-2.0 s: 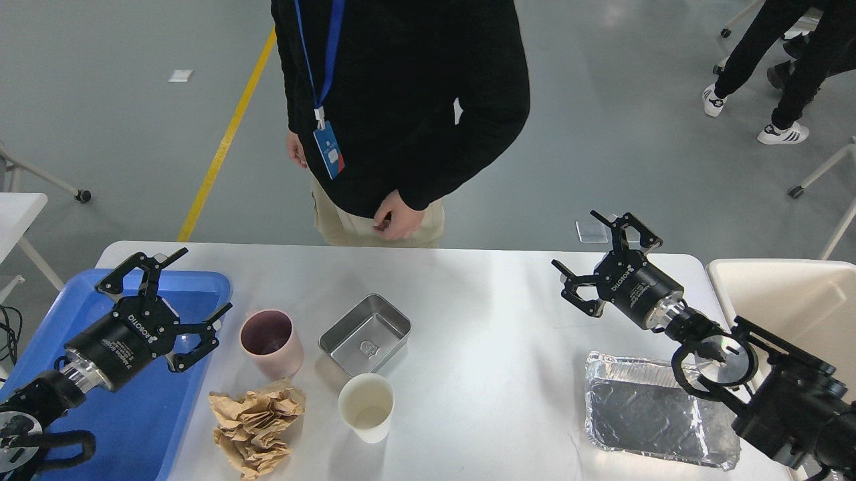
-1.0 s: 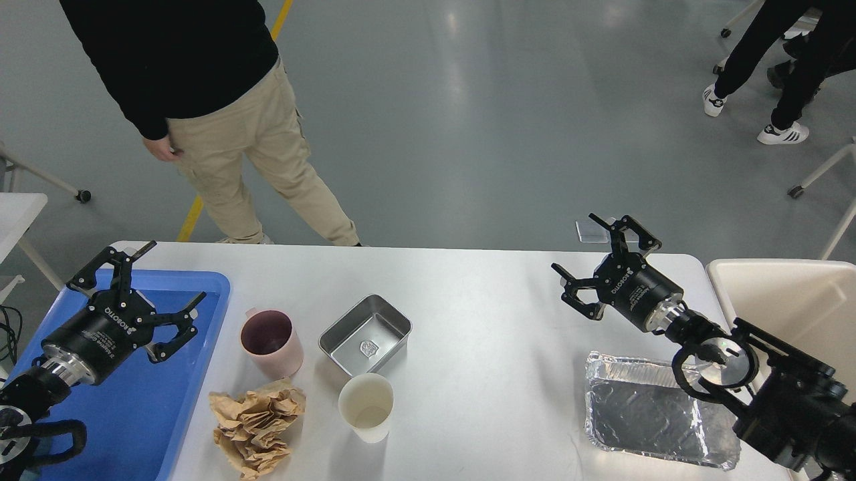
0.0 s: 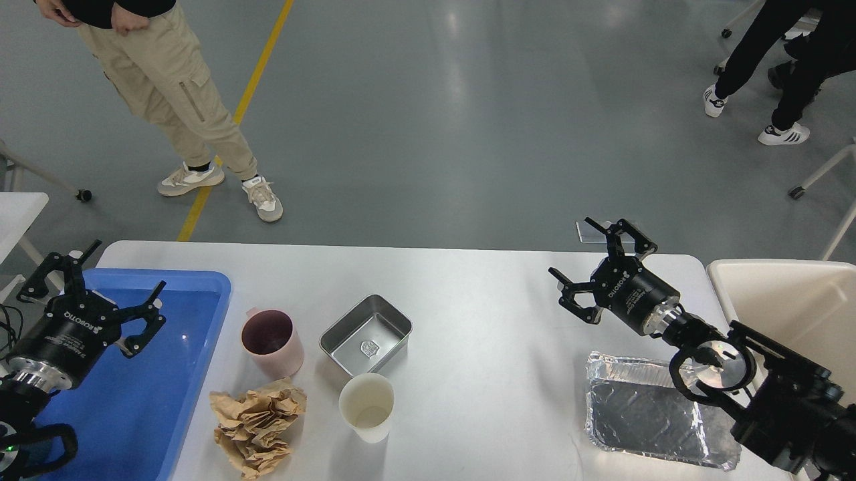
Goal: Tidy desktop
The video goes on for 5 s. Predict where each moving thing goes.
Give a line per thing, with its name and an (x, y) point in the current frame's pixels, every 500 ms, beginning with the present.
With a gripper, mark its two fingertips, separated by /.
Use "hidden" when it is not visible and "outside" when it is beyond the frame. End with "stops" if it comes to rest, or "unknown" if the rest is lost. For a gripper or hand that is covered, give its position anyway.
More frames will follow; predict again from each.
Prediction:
robot's left gripper: (102, 242)/(159, 280) (115, 259)/(168, 296) (92, 306)/(120, 359) outside outside outside outside (45, 253)/outside (188, 269)/(136, 270) (243, 302)/(196, 293) (265, 324)/(220, 314)
robot's right gripper: (581, 216)/(548, 261) (583, 220)/(551, 266) (570, 225)/(538, 270) (564, 233)/(533, 279) (590, 240)/(558, 286) (594, 242)/(561, 287) (596, 241)/(563, 286) (593, 228)/(557, 274) (594, 217)/(556, 264) (598, 216)/(558, 263) (602, 217)/(563, 265)

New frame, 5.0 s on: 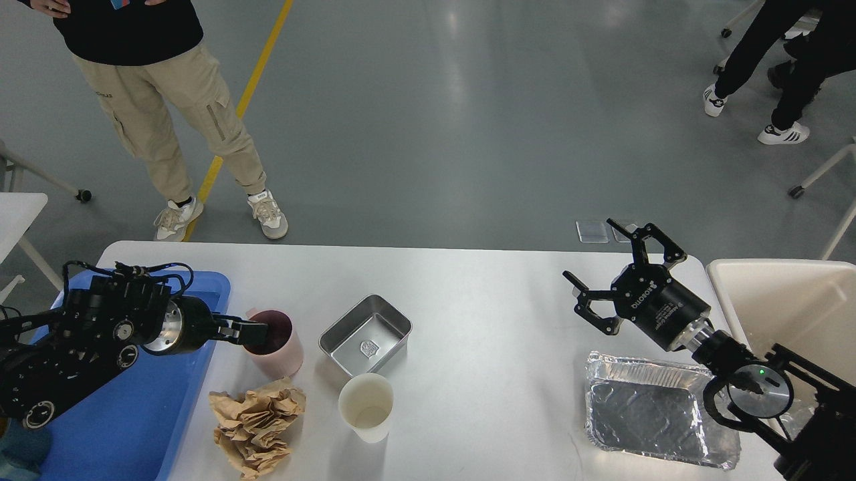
pink mug: (272, 343) (272, 343) (274, 345) (278, 346) (283, 357) (274, 354) (238, 337) (115, 300) (39, 358) (59, 399) (86, 422)
robot's left gripper: (265, 324)/(220, 313) (267, 327)/(225, 318) (272, 326)/(248, 321) (267, 330)/(256, 327) (265, 337)/(264, 337) (253, 336)/(253, 336) (213, 317)/(213, 317) (87, 279)/(87, 279) (5, 334)/(5, 334) (30, 379)/(30, 379) (73, 405)/(71, 404)

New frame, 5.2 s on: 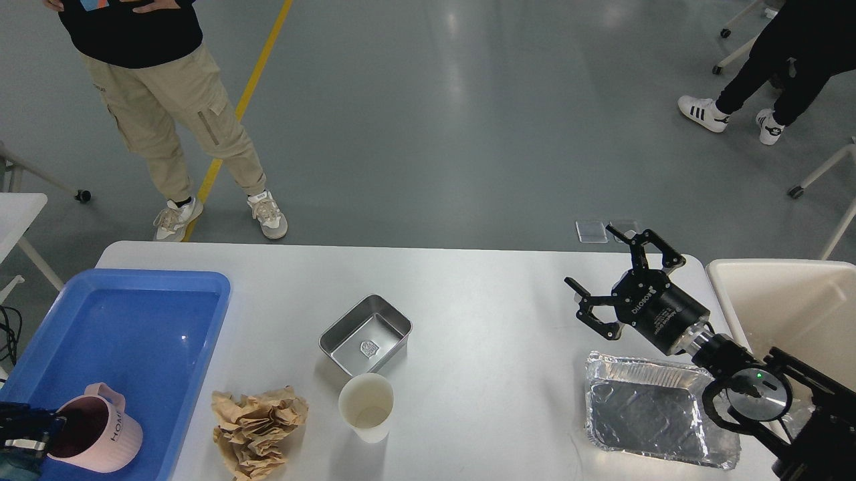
robot's left gripper: (84, 416)/(67, 409) (84, 413)/(39, 398) (111, 232)/(83, 261) (138, 223)/(122, 267) (190, 219)/(183, 263) (201, 225)/(208, 270) (114, 242)/(108, 292) (45, 220)/(17, 272) (22, 227)/outside (156, 270)/(103, 258) (280, 306)/(240, 282)
robot's right gripper: (602, 224)/(565, 271) (600, 224)/(563, 271) (592, 224)/(557, 273) (582, 231)/(548, 279) (577, 228)/(544, 277) (581, 223)/(548, 272) (579, 227)/(546, 275) (577, 229)/(544, 278) (575, 227)/(542, 275) (574, 224)/(540, 273) (569, 223)/(535, 272)

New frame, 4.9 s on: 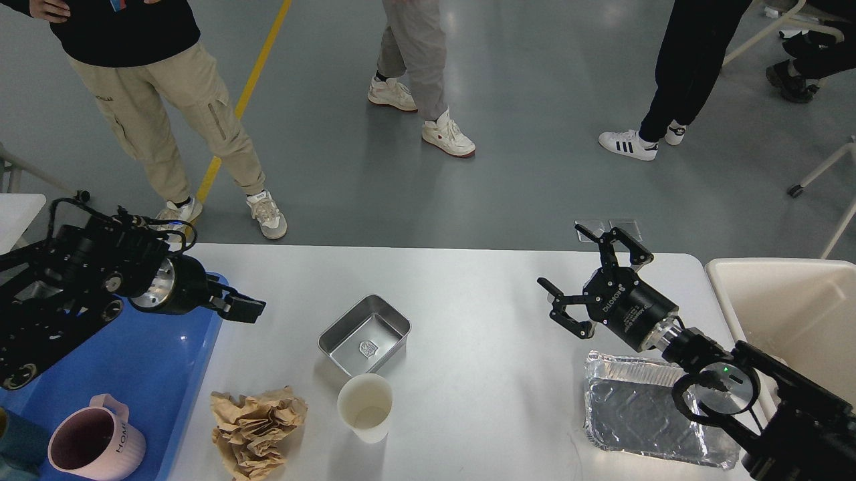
small steel tray: (365, 337) (365, 337) (364, 337) (362, 339) (357, 341) (353, 346) (351, 349) (329, 291) (231, 266) (108, 254) (34, 264)
robot's left gripper: (253, 299)/(210, 277) (312, 323)/(279, 297) (322, 326)/(290, 301) (339, 330)/(313, 310) (322, 336)/(310, 326) (319, 338)/(319, 338) (315, 339)/(315, 339) (304, 288)/(303, 287) (206, 269)/(204, 268) (67, 263)/(64, 262) outside

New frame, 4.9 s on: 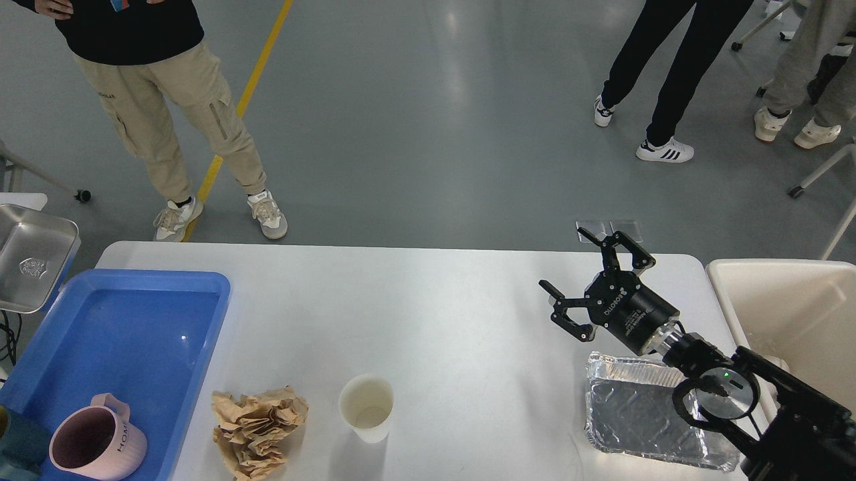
small steel tray: (27, 258) (79, 302) (118, 325) (138, 341) stops
robot's left gripper: outside (27, 317)/(24, 317) (77, 335)/(72, 334) (118, 343)/(80, 337) (110, 268)/(63, 281) (130, 200)/(112, 232) (99, 161)/(123, 203) (44, 177)/(96, 215) (83, 222)/(132, 259) (86, 228)/(138, 263) (94, 223)/(145, 259)
robot's right gripper: (574, 226)/(539, 273) (573, 226)/(538, 274) (574, 229)/(539, 276) (574, 229)/(540, 276) (574, 230)/(540, 278) (579, 233)/(547, 281) (580, 234)/(549, 283) (587, 235)/(556, 283) (601, 222)/(567, 268) (675, 179)/(624, 218) (745, 189)/(704, 245)

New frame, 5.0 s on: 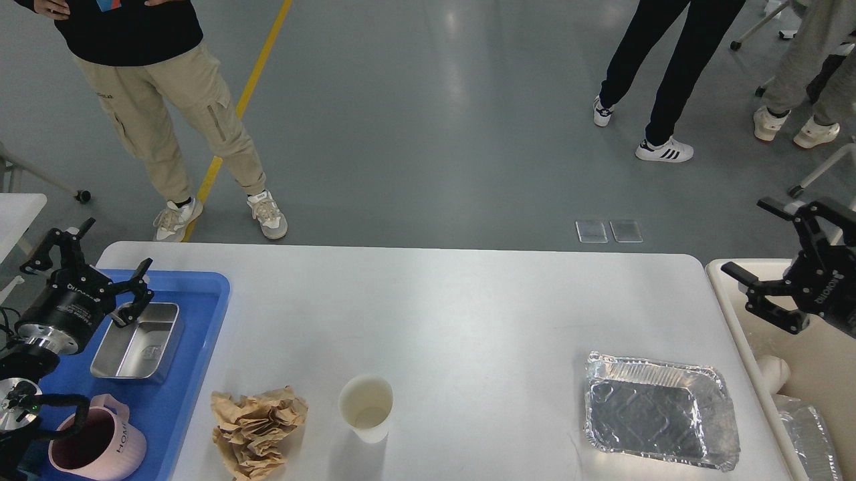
aluminium foil tray: (661, 410) (661, 410) (661, 410) (661, 410) (661, 410) (661, 410) (661, 410) (661, 410) (659, 409) (648, 402) (645, 402)
robot's left gripper: (96, 222)/(147, 259) (115, 214)/(164, 252) (113, 210)/(162, 249) (113, 212)/(162, 250) (98, 206)/(150, 246) (83, 212)/(136, 251) (77, 219)/(131, 258) (78, 222)/(132, 261) (74, 228)/(128, 266) stops
robot's right gripper: (749, 192)/(711, 250) (812, 232)/(829, 284) outside outside (793, 300)/(816, 338) (736, 373)/(762, 406) (741, 398)/(768, 434) (723, 400)/(749, 437) (708, 398)/(732, 435) (687, 388)/(708, 424) (680, 397)/(702, 434)

